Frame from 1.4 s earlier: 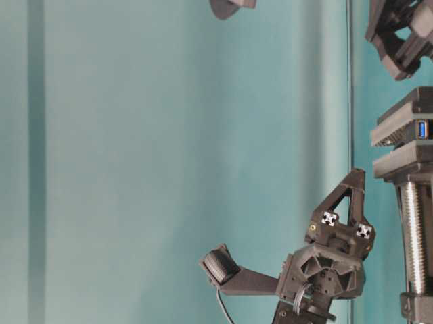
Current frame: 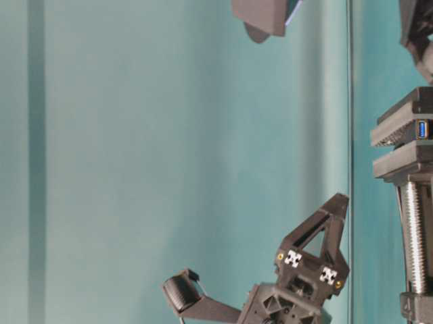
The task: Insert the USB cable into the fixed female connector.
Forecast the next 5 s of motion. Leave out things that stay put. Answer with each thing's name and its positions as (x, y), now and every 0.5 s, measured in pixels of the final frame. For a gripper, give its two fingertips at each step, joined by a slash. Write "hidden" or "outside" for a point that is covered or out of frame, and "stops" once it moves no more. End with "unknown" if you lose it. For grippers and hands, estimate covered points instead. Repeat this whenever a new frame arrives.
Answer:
left gripper: (340, 194)/(347, 197) (341, 195)/(348, 198) (342, 196)/(349, 199) (342, 196)/(350, 200) (342, 196)/(350, 199) (343, 197)/(351, 200) (344, 198)/(352, 202) (343, 200)/(351, 204) (343, 221)/(350, 224) (334, 273)/(343, 279) outside

